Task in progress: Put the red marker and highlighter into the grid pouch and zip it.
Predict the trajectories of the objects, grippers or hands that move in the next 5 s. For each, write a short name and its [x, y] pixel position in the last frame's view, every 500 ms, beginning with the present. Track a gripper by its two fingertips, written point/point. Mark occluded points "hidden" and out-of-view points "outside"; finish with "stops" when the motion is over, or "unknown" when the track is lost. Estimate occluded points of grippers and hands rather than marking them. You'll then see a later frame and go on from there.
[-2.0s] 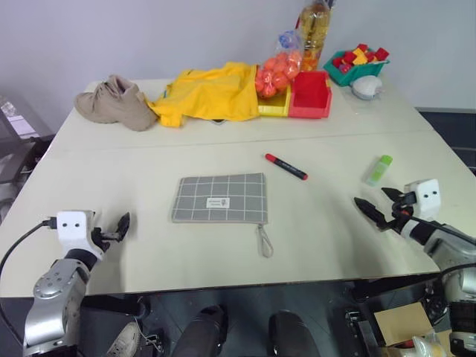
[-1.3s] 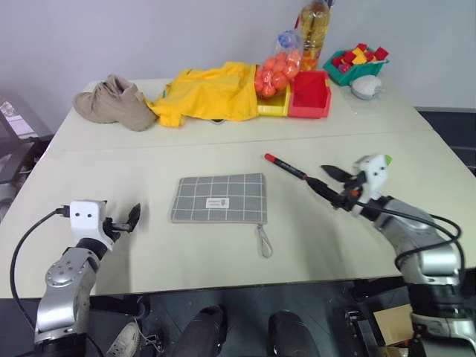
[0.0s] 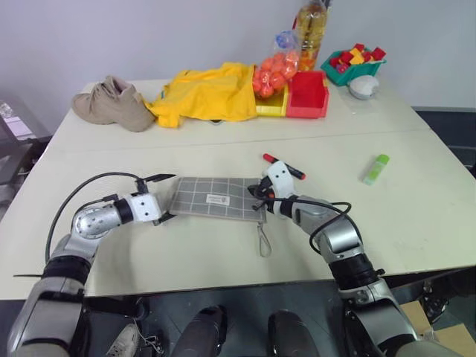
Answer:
grey grid zipper pouch: [219, 199] [217, 197] [218, 188] [225, 170] [227, 161] [227, 160] [230, 161] [235, 158] [239, 155] [234, 151] [231, 152]
left gripper: [178, 214]/[176, 175] [187, 203]/[189, 188] [192, 194]/[193, 190] [199, 189]/[197, 185] [201, 185]/[198, 181] [200, 183]/[197, 179] [203, 184]/[200, 180] [206, 183]/[203, 179] [210, 181]/[207, 178] [207, 177]/[204, 173] [204, 174]/[201, 171]
right gripper: [247, 188]/[250, 186] [246, 189]/[249, 187] [249, 182]/[256, 177] [253, 172]/[271, 158] [255, 172]/[276, 155] [256, 171]/[274, 158] [249, 166]/[265, 156] [238, 180]/[252, 166] [226, 195]/[239, 177] [241, 192]/[255, 171] [263, 181]/[273, 165]

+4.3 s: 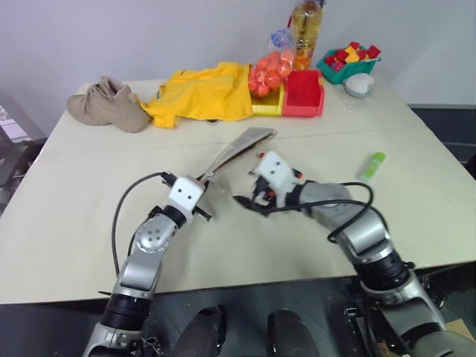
grey grid zipper pouch: [236, 151] [232, 152] [229, 152] [226, 153] [230, 154] [234, 155] [247, 169] [251, 174] [252, 171] [254, 167] [253, 162]
red and black marker: [286, 167] [285, 162] [283, 158] [281, 155] [277, 160] [273, 165] [266, 176] [255, 175] [254, 172] [256, 169] [256, 165]
green highlighter: [378, 170] [378, 170] [378, 170] [378, 170] [378, 170] [378, 170] [378, 170] [378, 170] [376, 168] [373, 166] [356, 157]
left gripper: [208, 178]/[205, 174] [205, 175]/[202, 172] [202, 173]/[199, 170] [200, 171]/[197, 168] [203, 172]/[200, 169] [205, 173]/[202, 170] [217, 181]/[215, 178] [224, 191]/[222, 188] [225, 189]/[223, 185] [226, 183]/[223, 179] [225, 176]/[222, 172]
right gripper: [233, 196]/[248, 173] [254, 185]/[266, 167] [275, 175]/[283, 162] [291, 167]/[296, 159] [288, 172]/[293, 164] [285, 177]/[289, 169] [279, 181]/[281, 174] [274, 194]/[278, 164] [303, 188]/[308, 162] [339, 177]/[346, 164] [355, 163]/[363, 158]

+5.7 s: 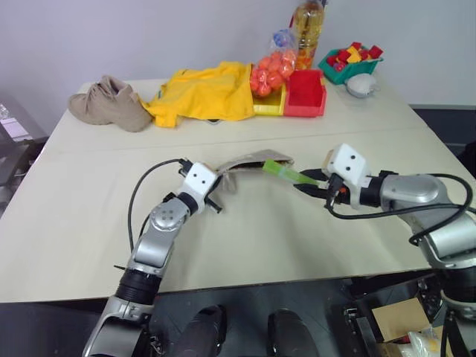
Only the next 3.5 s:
grey grid zipper pouch: [253, 162] [260, 167] [268, 178] [272, 155] [280, 143] [271, 150] [255, 167] [247, 181]
red and black marker: [257, 164] [263, 169] hidden [285, 152] [294, 139] [292, 141] hidden hidden
green highlighter: [289, 174] [293, 178] [274, 184] hidden hidden hidden hidden hidden
left gripper: [223, 175]/[220, 172] [229, 178]/[226, 175] [240, 184]/[237, 181] [243, 168]/[240, 165] [251, 164]/[248, 161] [242, 167]/[239, 164] [224, 181]/[213, 172] [216, 197]/[193, 180]
right gripper: [293, 185]/[299, 172] [295, 187]/[301, 175] [280, 193]/[280, 176] [283, 178]/[300, 140] [244, 178]/[258, 165] [281, 162]/[284, 159] [312, 166]/[322, 156] [306, 191]/[326, 170]

